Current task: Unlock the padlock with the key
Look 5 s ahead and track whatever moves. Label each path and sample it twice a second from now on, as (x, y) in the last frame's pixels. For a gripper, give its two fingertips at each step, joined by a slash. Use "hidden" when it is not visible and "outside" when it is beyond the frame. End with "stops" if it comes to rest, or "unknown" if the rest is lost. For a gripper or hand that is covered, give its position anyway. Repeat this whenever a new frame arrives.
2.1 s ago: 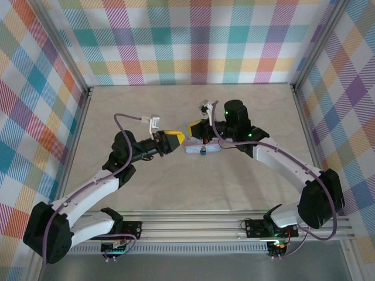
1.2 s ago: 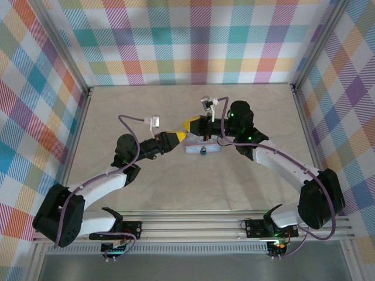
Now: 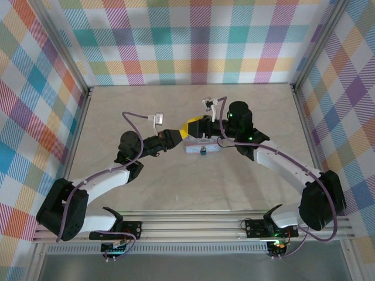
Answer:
light blue tin box: (203, 137) (203, 137) (203, 137) (202, 135) (203, 133) (204, 130) (205, 127) (208, 128) stops
small blue padlock: (203, 151) hidden hidden hidden hidden hidden hidden (207, 138) stops
small silver key: (187, 130) (182, 142) (176, 154) (173, 154) (174, 155) (178, 156) (191, 154) (199, 148) (200, 145) (202, 143) (202, 142)
robot's left gripper: (188, 132)/(188, 132) (178, 145)/(178, 145) (173, 155)/(173, 155) (171, 155)/(171, 155) (170, 158)/(170, 158) (174, 158)/(174, 158) (190, 159)/(190, 159) (198, 146)/(198, 146) (198, 142)/(198, 142) (199, 143)/(199, 143) (200, 146)/(200, 146)
robot's right gripper: (184, 125)/(188, 122) (199, 153)/(209, 153) (198, 155)/(209, 154) (196, 149)/(206, 149) (199, 148)/(204, 148) (201, 145)/(204, 145) (202, 139)/(205, 140) (203, 138)/(206, 140) stops

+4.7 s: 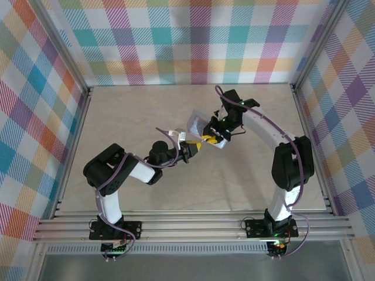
light blue tin box: (208, 129) (209, 128) (209, 128) (210, 128) (210, 128) (211, 128) (211, 128) (212, 128) (207, 134) (204, 140) (202, 143)
small blue padlock: (207, 139) (207, 138) (207, 138) (208, 138) (209, 138) (209, 138) (209, 138) (210, 138) (204, 147) (200, 155) (198, 161)
small silver key: (202, 142) (202, 142) (202, 142) (203, 141) (204, 139) (204, 140) (204, 140) (206, 139) (202, 148) (198, 157) (196, 164)
robot's left gripper: (200, 144)/(200, 144) (200, 145)/(200, 145) (201, 143)/(201, 143) (201, 144)/(201, 144) (202, 141)/(202, 141) (201, 143)/(201, 143) (202, 142)/(202, 142) (204, 140)/(204, 140) (204, 145)/(204, 145) (195, 162)/(195, 162) (195, 166)/(195, 166)
robot's right gripper: (204, 138)/(207, 140) (205, 137)/(207, 139) (204, 137)/(207, 139) (205, 137)/(207, 139) (205, 137)/(208, 139) (205, 137)/(208, 139) (205, 138)/(208, 140) (205, 137)/(208, 139) (204, 143)/(206, 145) (191, 153)/(199, 159) (194, 155)/(203, 162)

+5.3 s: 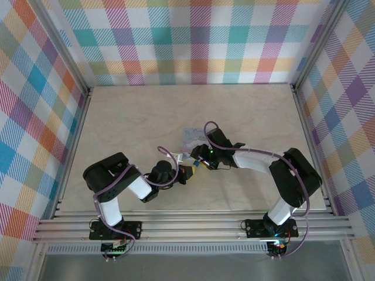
robot's right gripper: (193, 156)/(201, 162) (192, 156)/(200, 162) (195, 158)/(198, 159) (196, 157)/(198, 159) (190, 158)/(199, 164) (189, 158)/(198, 164) (195, 161)/(196, 161) (195, 162)/(196, 163) (189, 160)/(199, 167) (194, 162)/(205, 170) (197, 162)/(204, 169)

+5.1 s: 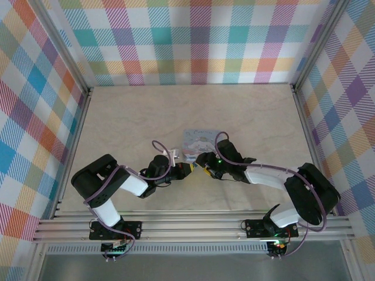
small silver key: (193, 166) (194, 166) (195, 165) (195, 165) (195, 166) (200, 169) (205, 173) hidden hidden hidden hidden
robot's left gripper: (192, 166)/(192, 166) (194, 167)/(194, 167) (196, 165)/(196, 165) (196, 166)/(196, 166) (196, 166)/(196, 166) (195, 168)/(195, 168) (182, 166)/(188, 164) (175, 168)/(182, 166) (168, 170)/(175, 167) (167, 170)/(174, 168) (164, 171)/(171, 168)
robot's right gripper: (197, 162)/(204, 169) (194, 160)/(199, 168) (196, 162)/(201, 168) (198, 163)/(199, 165) (196, 162)/(200, 165) (197, 164)/(197, 165) (203, 168)/(204, 168) (203, 168)/(204, 167) (204, 164)/(204, 163) (203, 158)/(204, 157) (195, 150)/(195, 149)

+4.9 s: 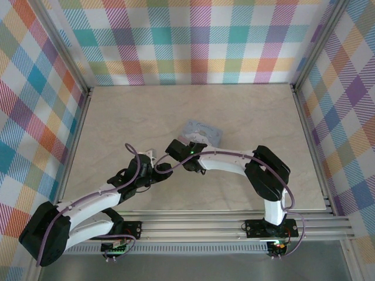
robot's left gripper: (164, 170)/(171, 168) (161, 171)/(168, 168) (160, 172)/(167, 169) (159, 171)/(167, 169) (151, 172)/(168, 168) (153, 162)/(172, 161) (165, 156)/(183, 157) (160, 154)/(179, 155) (134, 120)/(155, 122) (124, 141)/(145, 143) (122, 141)/(141, 141)
robot's right gripper: (197, 151)/(197, 150) (190, 150)/(190, 149) (190, 148)/(190, 147) (186, 142)/(186, 141) (179, 136)/(180, 135) (230, 121)/(231, 121) (252, 146)/(252, 147) (250, 139)/(263, 141) (253, 137)/(274, 139) (250, 143)/(270, 143) (249, 139)/(268, 139)

